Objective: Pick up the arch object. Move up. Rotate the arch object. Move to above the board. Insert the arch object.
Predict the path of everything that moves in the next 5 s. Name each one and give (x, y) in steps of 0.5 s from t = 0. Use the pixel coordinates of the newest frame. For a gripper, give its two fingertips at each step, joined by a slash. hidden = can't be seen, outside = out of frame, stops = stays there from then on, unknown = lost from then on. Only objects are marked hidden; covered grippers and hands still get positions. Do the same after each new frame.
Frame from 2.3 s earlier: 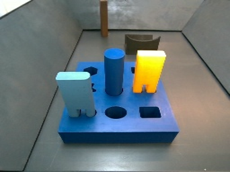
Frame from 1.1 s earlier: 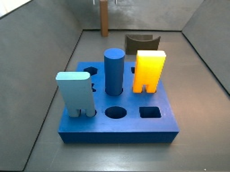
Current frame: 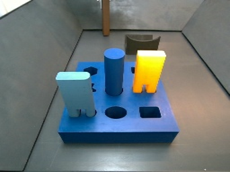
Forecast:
brown arch block: (106, 17) (107, 16) (108, 13) (108, 8) (107, 8) (105, 9) (103, 11) (102, 15) (101, 20) (102, 30) (103, 32)
gripper: (109, 9)/(101, 9) (110, 7)/(102, 8) (111, 1)/(102, 2) outside outside outside outside outside (106, 10)/(95, 10) (112, 24)/(92, 23) (114, 11)/(89, 12)

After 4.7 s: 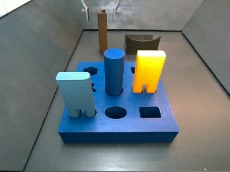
brown arch block: (103, 32) (103, 32) (103, 32) (103, 32) (103, 32) (103, 32) (103, 32) (103, 32) (103, 31) (103, 19) (103, 10)
gripper: (114, 21)/(91, 21) (113, 3)/(88, 3) (112, 2)/(89, 1) (110, 3)/outside (107, 4)/outside (103, 5)/outside (100, 5)/outside (100, 21)/(101, 13) (101, 28)/(102, 24) (101, 14)/(102, 10) outside

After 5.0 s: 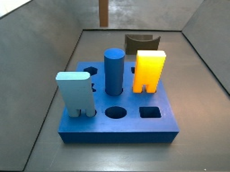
brown arch block: (103, 10) (104, 4) (107, 5) (114, 7) (116, 8) (114, 8) (114, 8) (130, 14) (138, 21) (142, 29) (143, 42)
gripper: outside outside outside outside outside outside outside outside (158, 5)/(139, 5) (155, 20)/(138, 21) (152, 34)/(136, 34)

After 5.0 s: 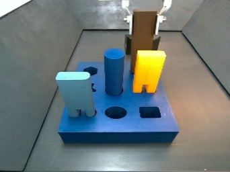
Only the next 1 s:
brown arch block: (143, 42) (144, 41) (147, 51)
gripper: (152, 34)/(136, 34) (153, 34)/(137, 35) (155, 43)/(140, 43)

